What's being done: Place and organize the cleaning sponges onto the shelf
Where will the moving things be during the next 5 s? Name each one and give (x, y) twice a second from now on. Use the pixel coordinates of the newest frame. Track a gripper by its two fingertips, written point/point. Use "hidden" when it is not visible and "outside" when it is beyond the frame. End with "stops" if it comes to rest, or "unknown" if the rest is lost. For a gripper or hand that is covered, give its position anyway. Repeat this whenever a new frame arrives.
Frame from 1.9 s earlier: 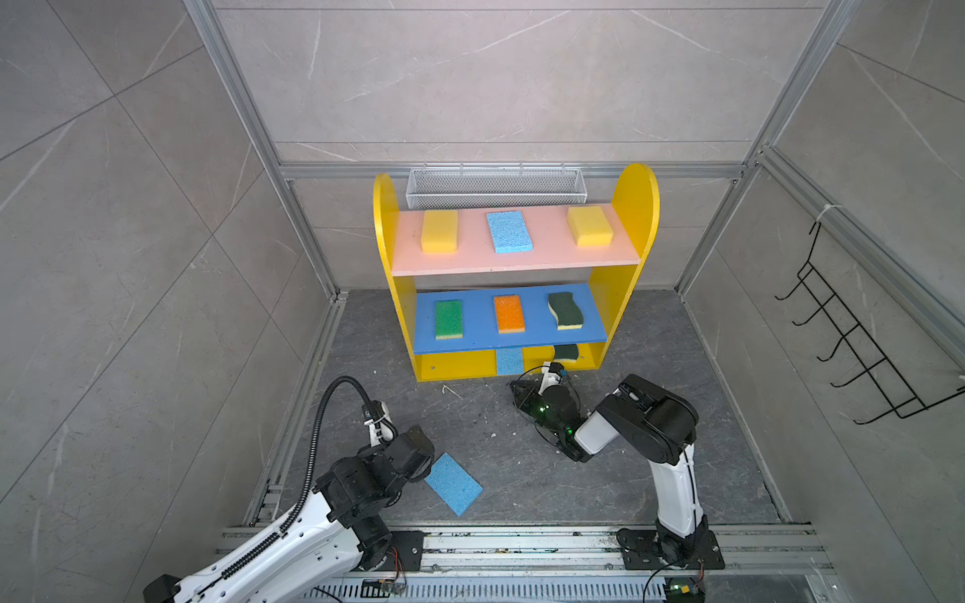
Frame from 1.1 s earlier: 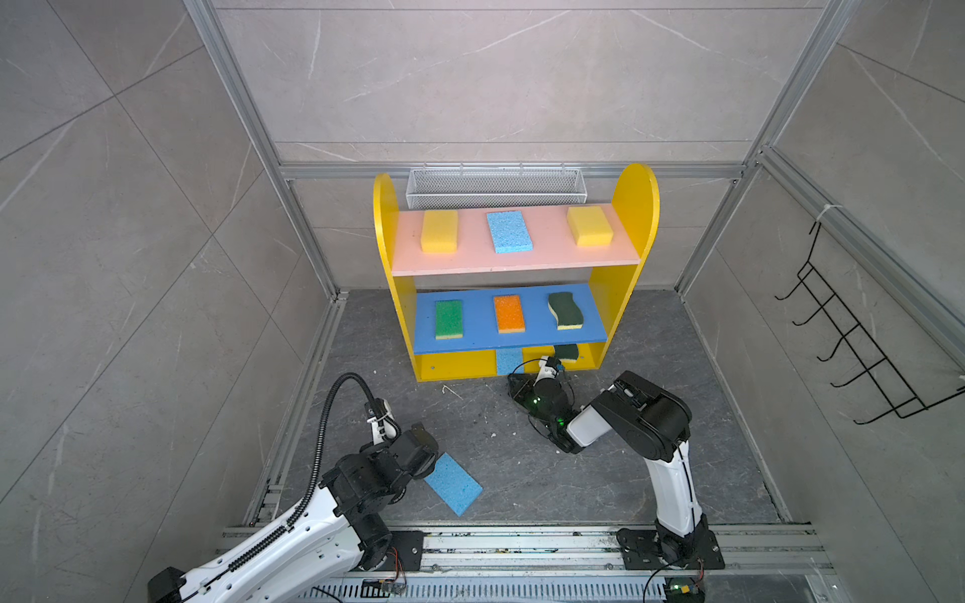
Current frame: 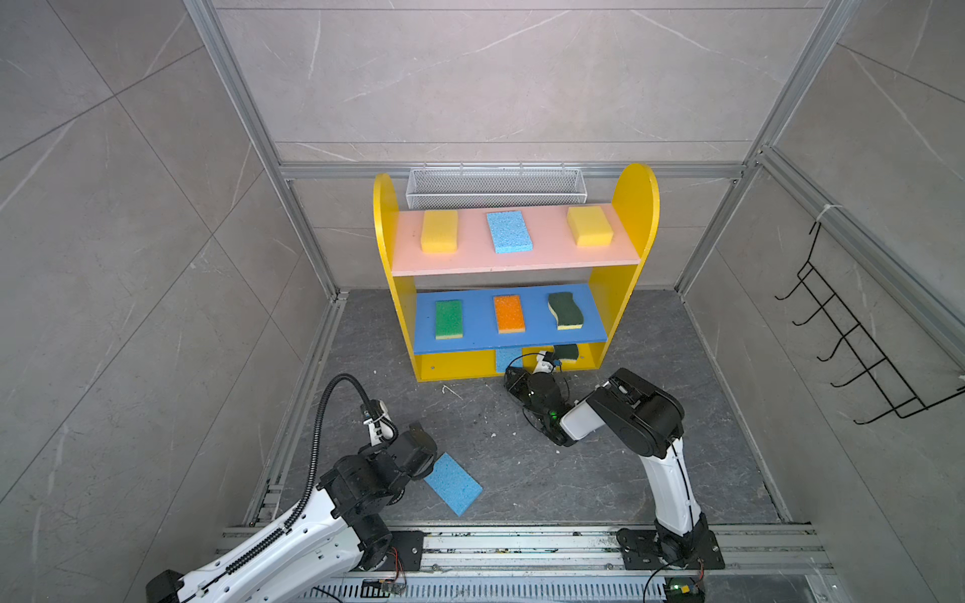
robot's left gripper: (383, 442)/(417, 426) (384, 443)/(418, 427) (384, 443)/(418, 427) (385, 443)/(418, 427) (384, 445)/(418, 428) (383, 452)/(419, 436) (389, 473)/(426, 457) (409, 480)/(447, 460) (419, 482)/(456, 459) (429, 482)/(464, 458) (433, 490)/(468, 465)
robot's right gripper: (508, 369)/(509, 369) (510, 366)/(511, 366) (509, 364)/(510, 365) (512, 367)/(512, 367) (505, 375)/(508, 376) (522, 374)/(529, 374) (547, 393)/(572, 393) (570, 405)/(605, 406) (583, 402)/(623, 404) stops

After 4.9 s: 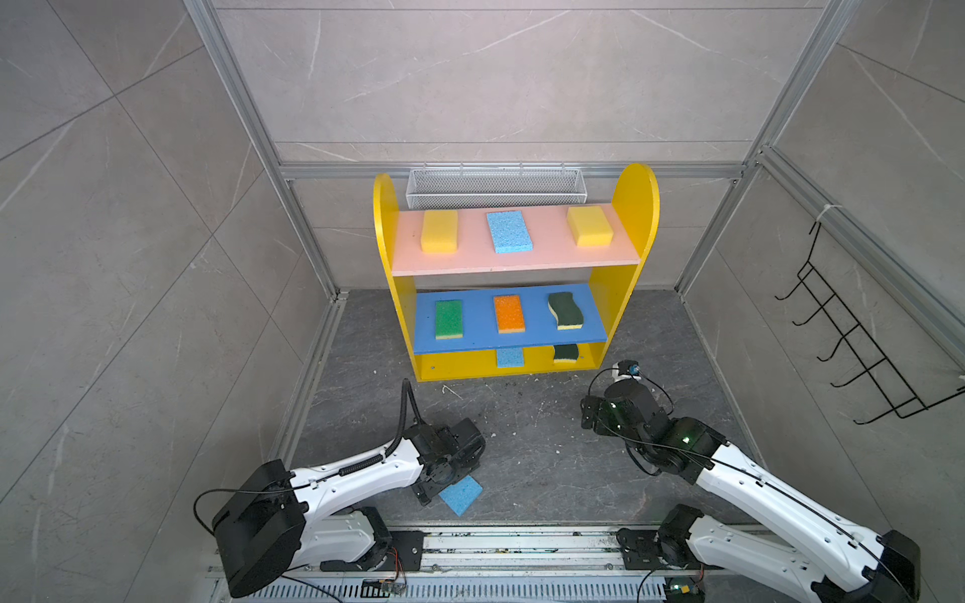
flat blue sponge: (452, 484) (452, 484) (461, 468) (474, 433) (473, 428) (472, 429) hidden hidden hidden hidden (454, 404)
robot's left gripper: (431, 489)/(466, 464) (435, 493)/(469, 469) (442, 470)/(473, 458) (460, 417)/(491, 423) (459, 414)/(493, 424) (452, 433)/(488, 439) (457, 437)/(492, 442) (457, 437)/(491, 440) (458, 439)/(489, 442) (458, 442)/(484, 444) (445, 436)/(470, 433)

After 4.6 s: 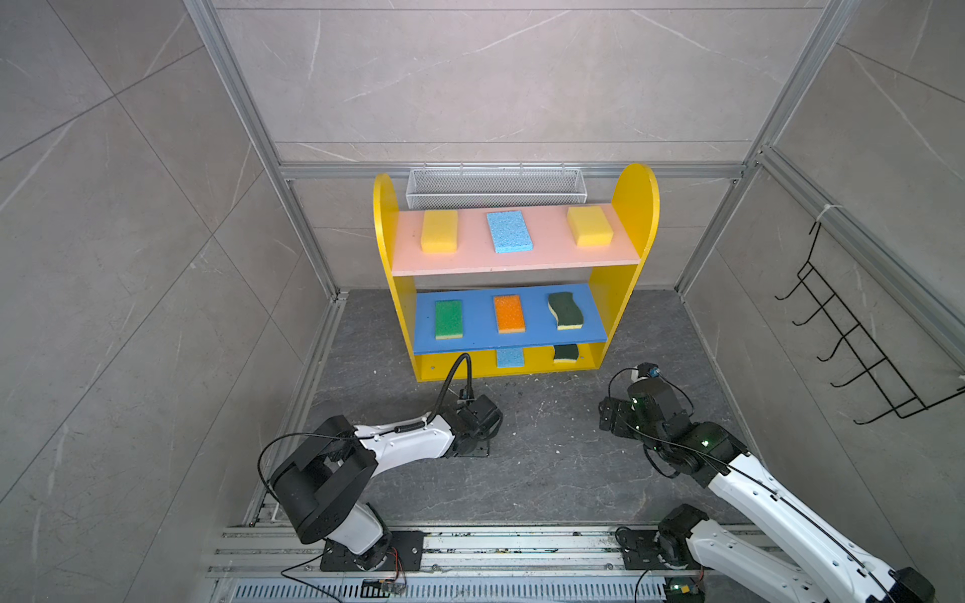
flat blue sponge: hidden (454, 404) (450, 388) hidden hidden hidden hidden hidden hidden (449, 360) (449, 360)
robot's left gripper: (457, 443)/(482, 444) (439, 432)/(465, 428) (433, 409)/(458, 406) (437, 388)/(461, 385) (439, 375)/(463, 372) (436, 367)/(459, 363) (438, 362)/(462, 357) (435, 363)/(463, 357) (429, 371)/(458, 365) (415, 374)/(450, 369) (386, 410)/(423, 401)
robot's right gripper: (600, 406)/(637, 412) (599, 405)/(636, 411) (594, 406)/(630, 411) (590, 403)/(625, 407) (589, 403)/(624, 406) (583, 402)/(617, 405) (582, 404)/(615, 407) (581, 405)/(614, 408) (581, 406)/(613, 409) (581, 406)/(609, 409) (571, 403)/(597, 406)

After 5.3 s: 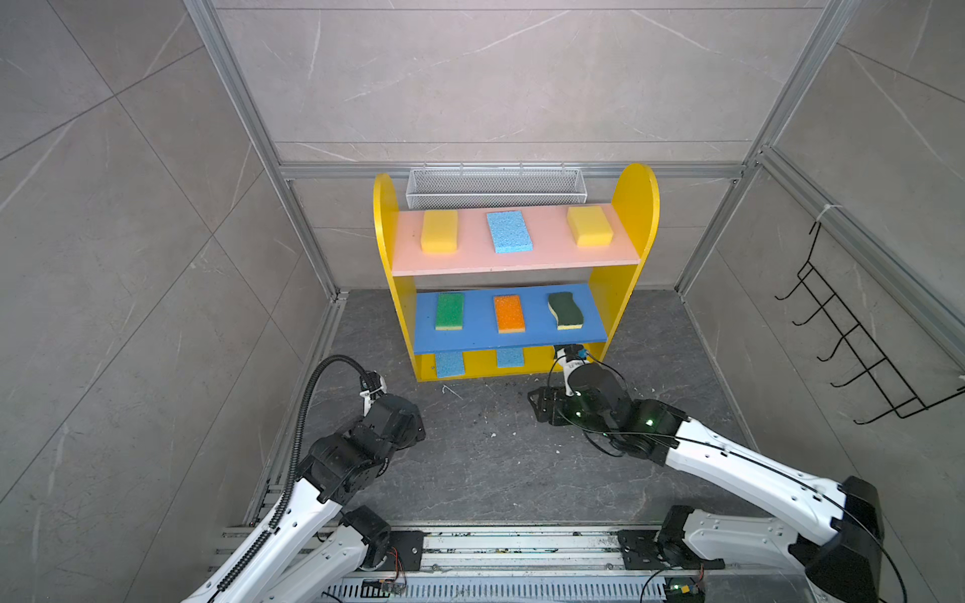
robot's left gripper: (376, 425)/(415, 414) (364, 428)/(406, 415) (359, 431)/(401, 417) (359, 426)/(403, 412) (359, 423)/(404, 409) (359, 421)/(404, 408) (357, 419)/(403, 405) (355, 419)/(400, 404) (349, 421)/(395, 405) stops
robot's right gripper: (528, 395)/(557, 393) (456, 361)/(488, 358) (427, 340)/(463, 336) (427, 333)/(463, 329) (430, 332)/(466, 328) (435, 327)/(471, 324) (433, 327)/(466, 322) (436, 326)/(462, 322) (437, 330)/(460, 325) (435, 337)/(461, 331) (433, 339)/(462, 331)

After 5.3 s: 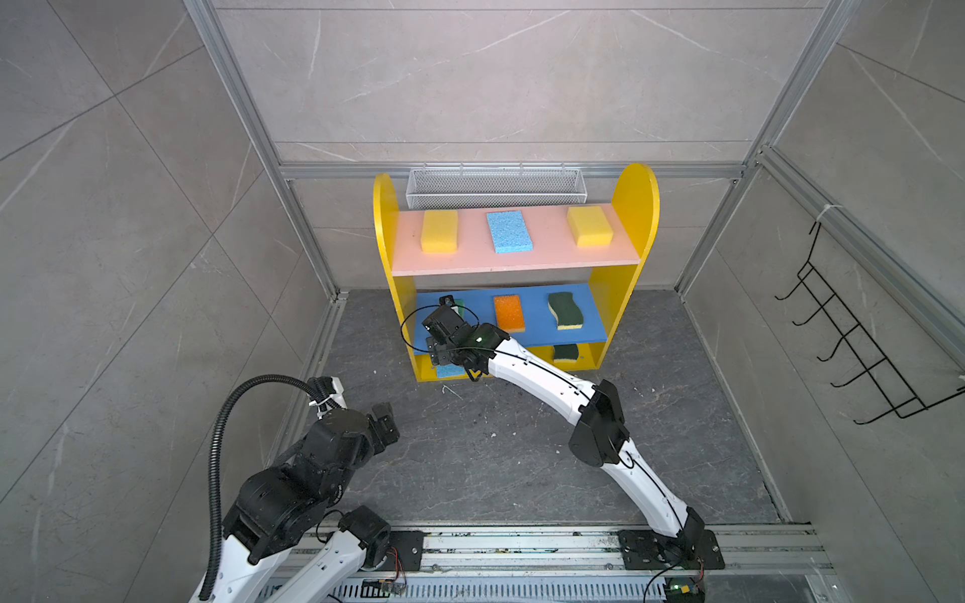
robot's left gripper: (345, 424)/(390, 407) (341, 430)/(386, 412) (352, 434)/(393, 417) (356, 434)/(397, 416) (354, 433)/(395, 415) (352, 432)/(393, 414) (350, 431)/(392, 413) (348, 434)/(389, 414) (340, 440)/(380, 417) stops
robot's right gripper: (436, 345)/(469, 336) (453, 385)/(487, 373) (480, 413)/(487, 412) (461, 416)/(462, 416) (447, 415)/(448, 415) (443, 411)/(443, 411) (448, 401)/(448, 401) (448, 393)/(449, 394) (450, 385)/(450, 386) stops

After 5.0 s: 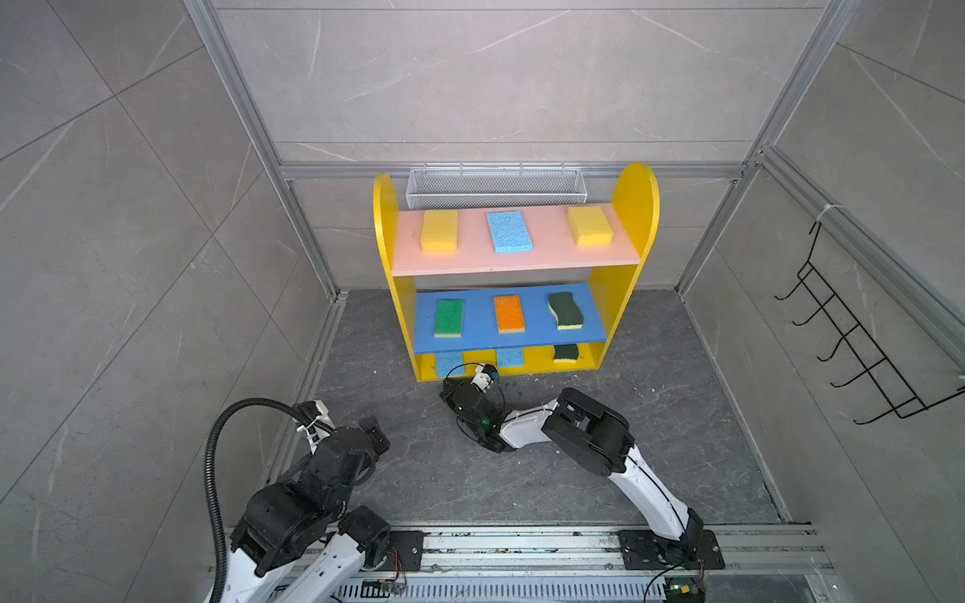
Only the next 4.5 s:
robot's left gripper: (335, 445)/(375, 420) (337, 449)/(376, 424) (345, 450)/(384, 426) (355, 448)/(393, 426) stops

